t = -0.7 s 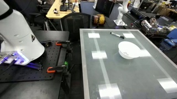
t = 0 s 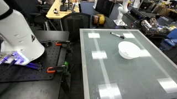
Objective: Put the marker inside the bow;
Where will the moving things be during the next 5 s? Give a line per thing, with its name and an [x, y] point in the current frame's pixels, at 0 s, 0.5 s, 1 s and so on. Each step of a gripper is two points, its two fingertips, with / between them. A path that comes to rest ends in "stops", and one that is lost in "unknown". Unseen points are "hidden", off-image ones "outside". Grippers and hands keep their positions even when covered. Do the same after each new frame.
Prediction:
gripper: outside outside outside [119, 1]/outside [119, 11]/[121, 7] [116, 21]/[118, 17] [114, 26]/[117, 22] [115, 26]/[117, 23] [116, 30]/[118, 26] [115, 33]/[118, 28] [115, 35]/[118, 31]

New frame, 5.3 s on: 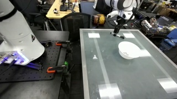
black and white marker: [117, 35] [118, 35] [119, 33] [124, 30] [127, 31] [129, 35] [130, 40] [134, 44] [134, 54] [132, 54] [131, 54]
gripper: [115, 36]/[117, 33] [116, 36]/[116, 35] [118, 34]/[118, 33] [122, 31]/[123, 30] [124, 31]/[125, 31] [124, 35]/[126, 34] [127, 40]/[129, 40] [130, 44]/[132, 44] [128, 46]/[134, 45] [126, 43]/[136, 42] [130, 37]/[142, 35]

